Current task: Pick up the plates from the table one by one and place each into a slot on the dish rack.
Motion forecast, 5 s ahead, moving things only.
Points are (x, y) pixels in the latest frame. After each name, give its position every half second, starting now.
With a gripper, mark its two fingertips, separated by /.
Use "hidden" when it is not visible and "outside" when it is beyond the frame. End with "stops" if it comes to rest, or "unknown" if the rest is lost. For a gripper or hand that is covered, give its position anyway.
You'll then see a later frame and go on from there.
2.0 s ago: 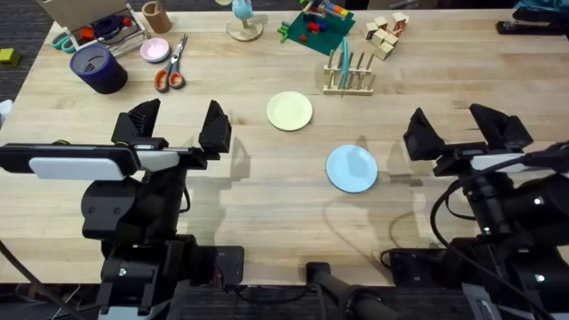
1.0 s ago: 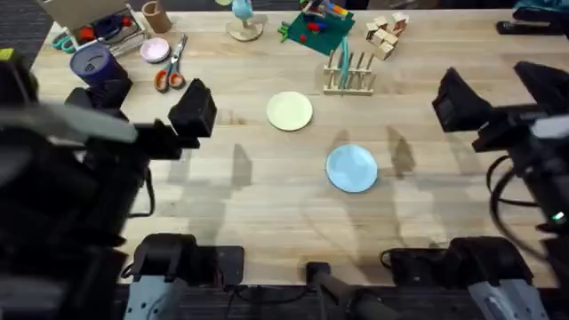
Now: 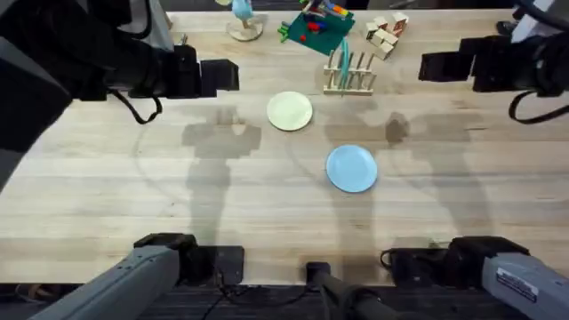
robot's left gripper: (179, 85)/(225, 82) (239, 72)/(239, 72) (272, 79)/(272, 79) (276, 96)/(276, 96) (277, 106)/(277, 106) stops
robot's right gripper: (428, 69)/(480, 67) (428, 70)/(480, 68) (428, 70)/(480, 68) (428, 70)/(480, 68) (427, 72)/(479, 71) (426, 78)/(478, 76) (408, 76)/(451, 83) (357, 87)/(391, 96) (323, 92)/(354, 104) (298, 99)/(329, 111) (300, 104)/(315, 111)

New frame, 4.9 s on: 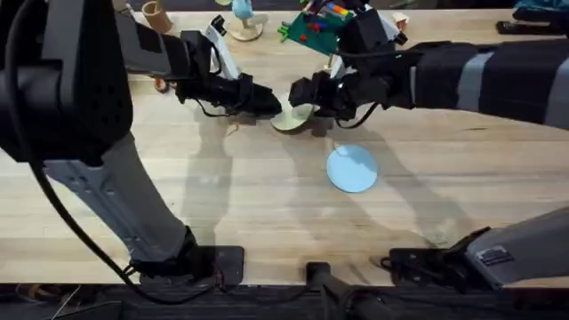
cream plate: (293, 110) (291, 109) (298, 105) (310, 98) (331, 90) (370, 70) (392, 51) (386, 33) (394, 26) (383, 37) (372, 44)
robot's left gripper: (278, 107)/(278, 107) (278, 107)/(278, 107) (278, 108)/(278, 108) (262, 91)/(262, 91) (239, 60)/(239, 60) (221, 55)/(268, 78) stops
robot's right gripper: (298, 104)/(317, 111) (308, 103)/(308, 103) (307, 102)/(307, 102) (317, 83)/(317, 83) (350, 87)/(350, 87) (397, 64)/(398, 64) (409, 23)/(409, 23) (401, 5)/(401, 5) outside (398, 12)/(398, 12) (384, 17)/(384, 17)

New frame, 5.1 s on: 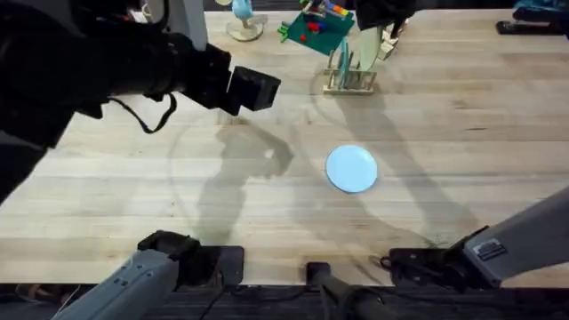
cream plate: (370, 45) (363, 54) (359, 61) stops
robot's left gripper: (219, 56)/(266, 79) (220, 58)/(267, 81) (220, 58)/(267, 81) (220, 58)/(267, 81) (220, 58)/(267, 81) (220, 58)/(267, 81) (220, 58)/(267, 81) (220, 58)/(267, 81) (223, 61)/(269, 81) (227, 80)/(268, 97) (276, 101)/(276, 101)
robot's right gripper: (382, 20)/(382, 20) (374, 31)/(374, 31) (369, 40)/(369, 40) (369, 40)/(369, 40) (368, 40)/(371, 40) (365, 41)/(374, 39) (378, 23)/(392, 19) (402, 18)/(474, 5) (427, 82)/(492, 82) (418, 102)/(474, 104) (411, 105)/(464, 107)

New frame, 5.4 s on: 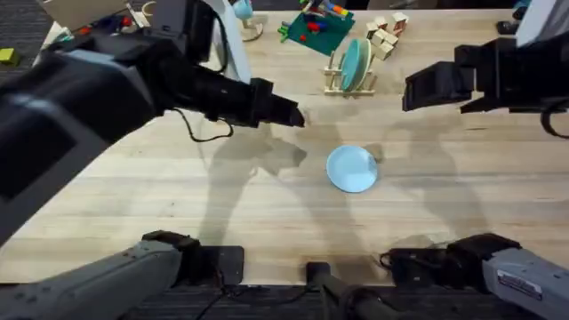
robot's left gripper: (301, 120)/(301, 120) (330, 137)/(330, 137) (344, 146)/(345, 146) (340, 156)/(340, 156) (338, 158)/(338, 158) (339, 159)/(339, 159) stops
robot's right gripper: (411, 105)/(464, 107) (411, 105)/(464, 107) (411, 106)/(464, 106) (411, 106)/(464, 106) (411, 106)/(464, 106) (411, 106)/(464, 106) (411, 106)/(464, 106) (411, 106)/(464, 106) (412, 106)/(466, 109) (410, 146)/(456, 154) (393, 175)/(431, 184)

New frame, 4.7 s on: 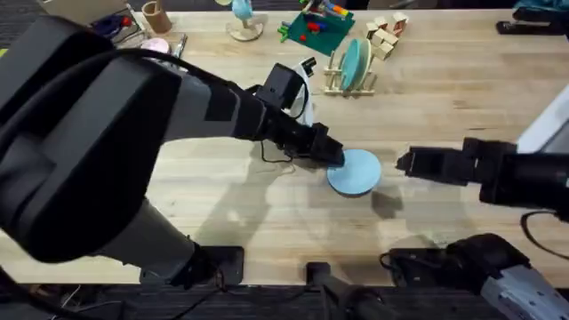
light blue plate: (354, 172) (354, 172) (354, 172) (354, 171) (354, 170) (354, 169) (361, 164) (384, 140) (402, 96) (418, 44) (426, 15)
robot's left gripper: (341, 161)/(341, 161) (341, 161)/(341, 161) (341, 161)/(341, 161) (341, 161)/(341, 161) (341, 161)/(341, 161) (341, 160)/(341, 160) (337, 153)/(337, 153) (303, 120)/(303, 120) (257, 89)/(282, 100) (243, 71)/(287, 96) (243, 70)/(287, 96)
robot's right gripper: (404, 163)/(446, 172) (385, 176)/(421, 187) (369, 177)/(399, 193) (359, 172)/(383, 192) (364, 175)/(371, 181) (367, 175)/(368, 175) (370, 168)/(370, 168) (405, 142)/(405, 142) (418, 101)/(418, 101) (435, 37)/(435, 37) outside

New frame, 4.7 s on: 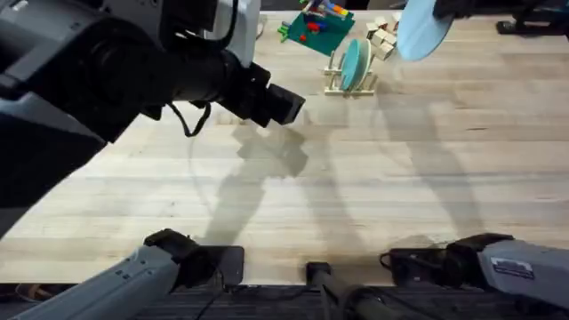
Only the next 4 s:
light blue plate: (425, 23) (427, 9) (420, 18) (400, 31) (383, 46) (376, 57) (371, 64) stops
robot's right gripper: (445, 12)/(445, 12) outside (437, 5)/(437, 5) (409, 25)/(409, 25) (395, 34)/(395, 34) (386, 46)/(386, 46) (383, 46)/(389, 45) (387, 35)/(403, 34) (401, 37)/(462, 34)

